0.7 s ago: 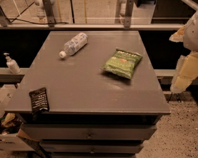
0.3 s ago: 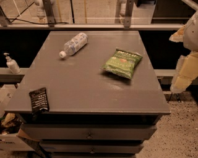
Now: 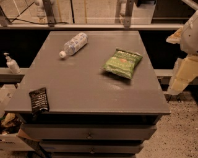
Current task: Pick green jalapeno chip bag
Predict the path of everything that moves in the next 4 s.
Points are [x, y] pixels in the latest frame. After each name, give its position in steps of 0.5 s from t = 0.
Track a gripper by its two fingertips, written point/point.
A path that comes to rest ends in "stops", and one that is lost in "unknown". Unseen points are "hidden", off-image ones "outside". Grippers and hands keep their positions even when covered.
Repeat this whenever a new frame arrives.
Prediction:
green jalapeno chip bag: [122, 63] [122, 63] [122, 63] [122, 63] [122, 63] [123, 60] [124, 56] [122, 52] [116, 45]
robot gripper: [172, 93]/[167, 40] [152, 91]/[149, 43] [139, 89]/[138, 45] [129, 85]/[131, 47] [119, 82]/[124, 48] [122, 73]/[126, 55] [125, 63]/[127, 56] [126, 53]/[127, 49] [125, 40]/[125, 36]

